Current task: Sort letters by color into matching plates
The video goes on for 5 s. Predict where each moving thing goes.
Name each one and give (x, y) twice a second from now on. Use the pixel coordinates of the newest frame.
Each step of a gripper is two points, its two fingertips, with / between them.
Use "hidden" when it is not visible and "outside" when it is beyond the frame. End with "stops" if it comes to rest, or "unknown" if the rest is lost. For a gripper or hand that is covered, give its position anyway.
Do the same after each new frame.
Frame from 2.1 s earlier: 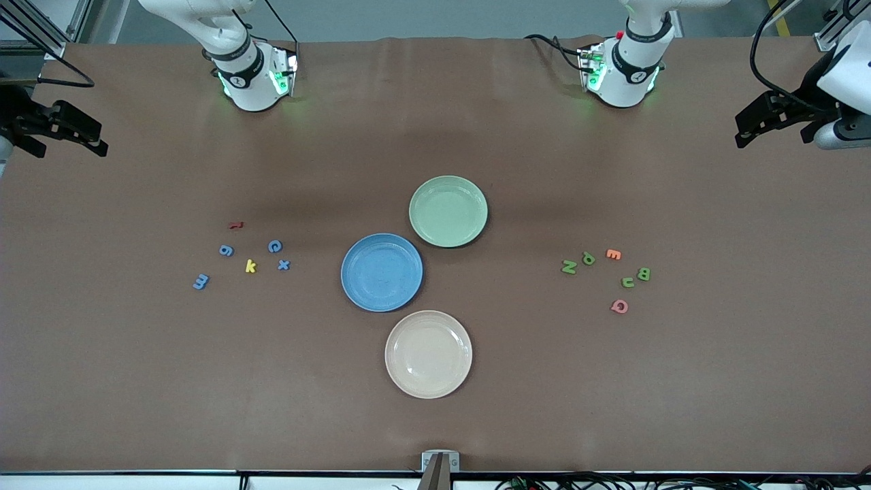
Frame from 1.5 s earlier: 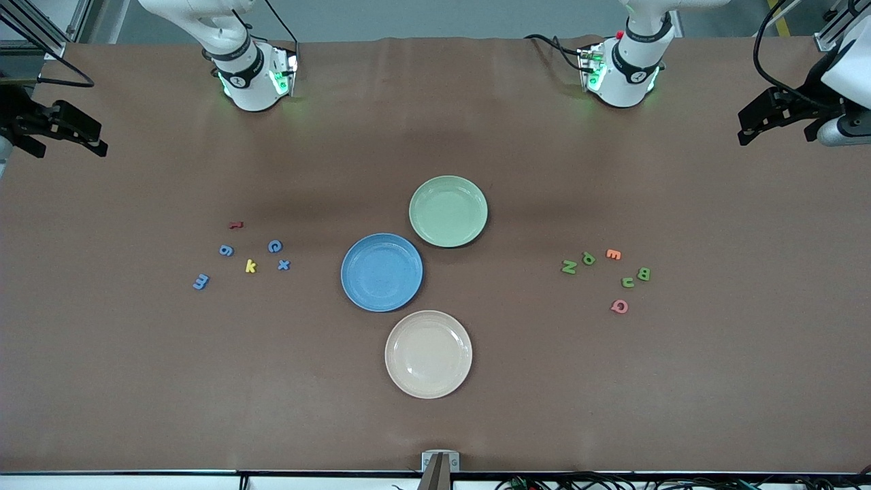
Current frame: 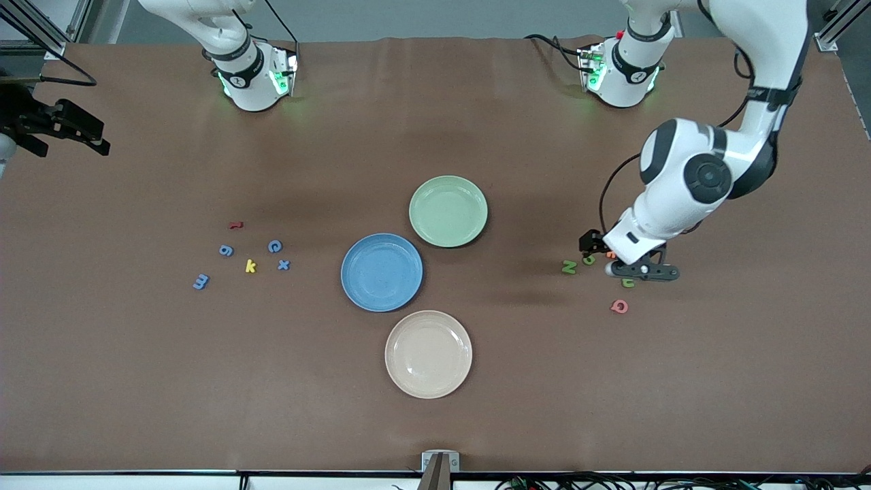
robot's left gripper: (586, 255)/(623, 259) (565, 262)/(595, 266) (557, 263)/(584, 268) (555, 265)/(580, 270) (558, 266)/(581, 271) (562, 268)/(577, 271) (547, 269)/(560, 269) (498, 238)/(511, 236) (464, 208)/(476, 204) (451, 198)/(469, 191) (451, 219)/(482, 204)
robot's right gripper: (50, 153)/(107, 151) (48, 153)/(104, 151) (43, 151)/(97, 152) (49, 173)/(100, 175) (77, 233)/(121, 238) (99, 254)/(137, 264) (149, 266)/(179, 277) (172, 272)/(194, 282) (184, 276)/(204, 286) (189, 276)/(208, 286) (193, 277)/(208, 285)

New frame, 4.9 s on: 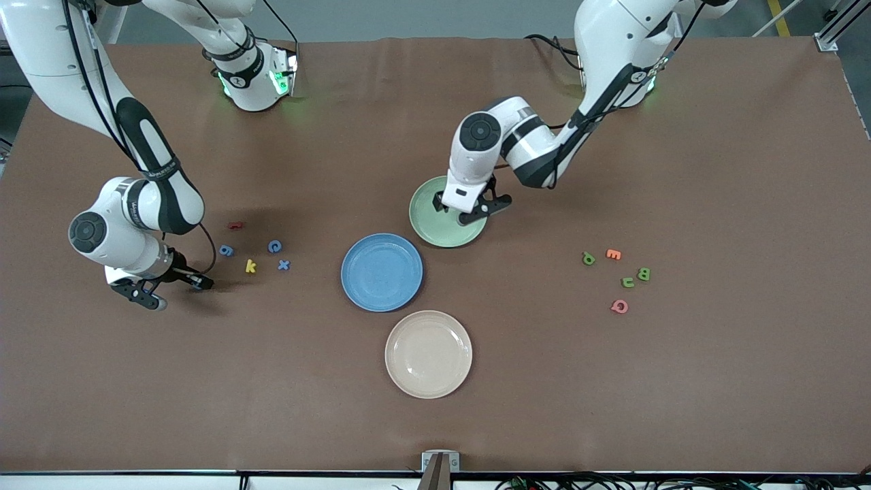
robot's left gripper: (445, 208)/(476, 195) (488, 242)/(520, 227) (547, 270)/(578, 251) (585, 280)/(611, 259) (596, 280)/(614, 258) (591, 273)/(607, 251) (584, 268)/(598, 250) (582, 265)/(593, 250) (584, 263)/(589, 256) (572, 266)/(577, 258) (527, 248)/(534, 241)
robot's right gripper: (191, 276)/(210, 285) (196, 280)/(204, 284) (197, 279)/(205, 283) (260, 271)/(268, 277) (341, 250)/(349, 257) (366, 239)/(374, 245) (368, 258)/(375, 264) (364, 252)/(378, 264) (340, 246)/(369, 266) (296, 252)/(329, 262) (267, 261)/(301, 265)

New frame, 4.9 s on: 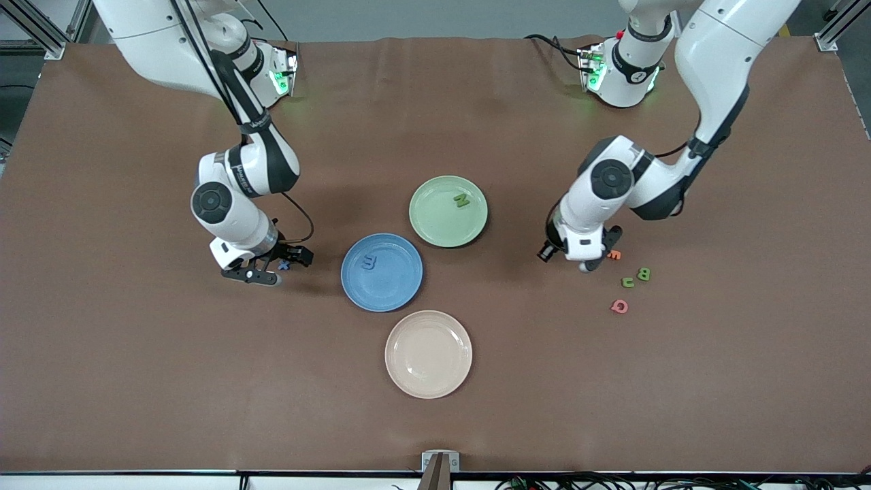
robot's left gripper: (542, 255)/(548, 248) (490, 230)/(497, 224) (451, 213)/(458, 207) (445, 219)/(454, 211) (452, 239)/(476, 216) (503, 266)/(531, 245) (572, 289)/(604, 272) (620, 286)/(652, 279) (616, 283)/(641, 281) stops
robot's right gripper: (272, 259)/(306, 263) (260, 268)/(292, 270) (271, 268)/(292, 269) (274, 266)/(294, 268) (281, 265)/(297, 266) (285, 264)/(294, 265) (310, 250)/(319, 253) (364, 237)/(373, 242) (383, 246)/(391, 251) (381, 246)/(399, 258) (361, 241)/(392, 257)

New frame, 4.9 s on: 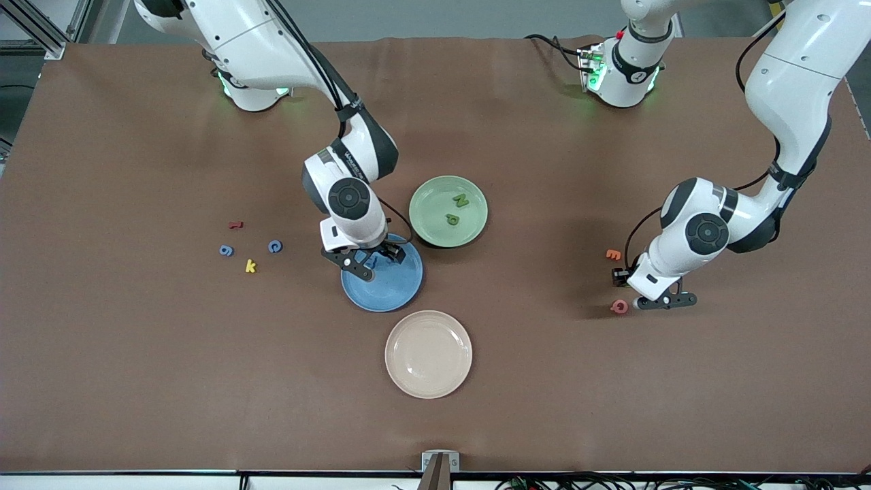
robot's left gripper: (619, 284)/(638, 282) (620, 283)/(634, 282) (614, 284)/(624, 282) (570, 273)/(580, 271) (510, 247)/(519, 243) (468, 222)/(477, 217) (460, 220)/(476, 211) (457, 232)/(484, 213) (501, 259)/(531, 241) (559, 276)/(591, 264) (618, 277)/(652, 273)
robot's right gripper: (364, 240)/(394, 257) (322, 242)/(356, 252) (273, 244)/(307, 252) (260, 251)/(282, 255) (260, 249)/(282, 253) (264, 248)/(281, 251) (268, 249)/(280, 251) (276, 248)/(288, 251) (332, 248)/(344, 253) (377, 266)/(388, 272) (395, 272)/(406, 280)

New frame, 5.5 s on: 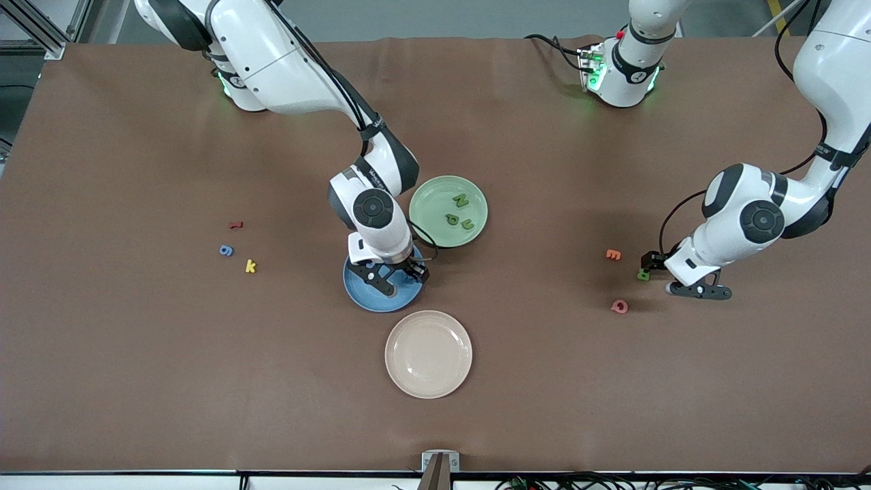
robot's left gripper: (647, 270)/(677, 273) (645, 269)/(671, 274) (640, 270)/(662, 275) (637, 271)/(652, 274) (643, 275)/(653, 277) (629, 279)/(639, 281) (592, 272)/(603, 274) (522, 246)/(533, 246) (479, 220)/(489, 218) (460, 215)/(469, 213) (453, 215)/(471, 209)
robot's right gripper: (396, 264)/(419, 278) (375, 255)/(405, 273) (329, 255)/(362, 266) (279, 251)/(314, 257) (232, 258)/(267, 260) (206, 255)/(240, 257) (194, 251)/(227, 253) (195, 249)/(228, 251) (206, 249)/(238, 252) stops

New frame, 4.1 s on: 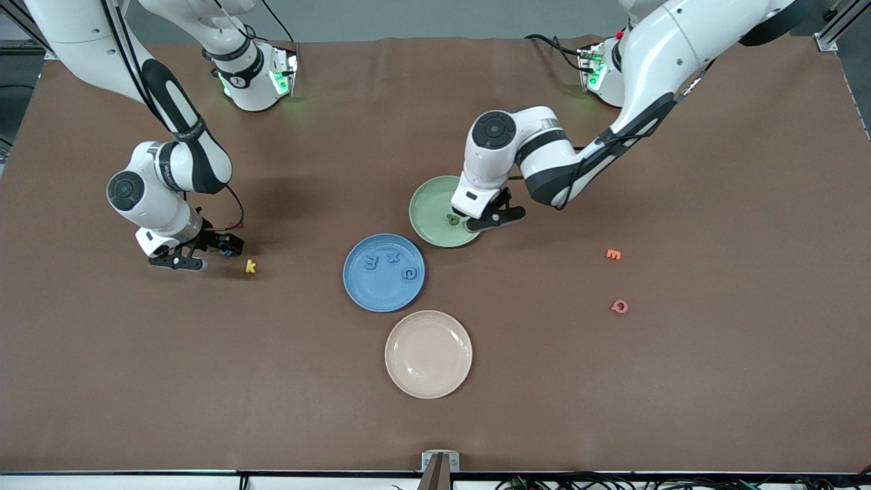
robot's left gripper: (473, 217)/(482, 215) (459, 215)/(468, 212) (450, 218)/(475, 209) (465, 237)/(498, 224) (502, 271)/(538, 256) (555, 289)/(594, 273) (601, 306)/(644, 290) (668, 288)/(716, 272) (722, 242)/(775, 225) (749, 195)/(805, 182) (744, 177)/(800, 165)
robot's right gripper: (207, 248)/(239, 252) (207, 250)/(239, 253) (210, 250)/(241, 253) (218, 253)/(234, 255) (220, 253)/(232, 254) (220, 253)/(232, 254) (232, 247)/(244, 248) (268, 246)/(280, 249) (317, 241)/(329, 246) (353, 257)/(365, 264) (373, 270)/(384, 278)

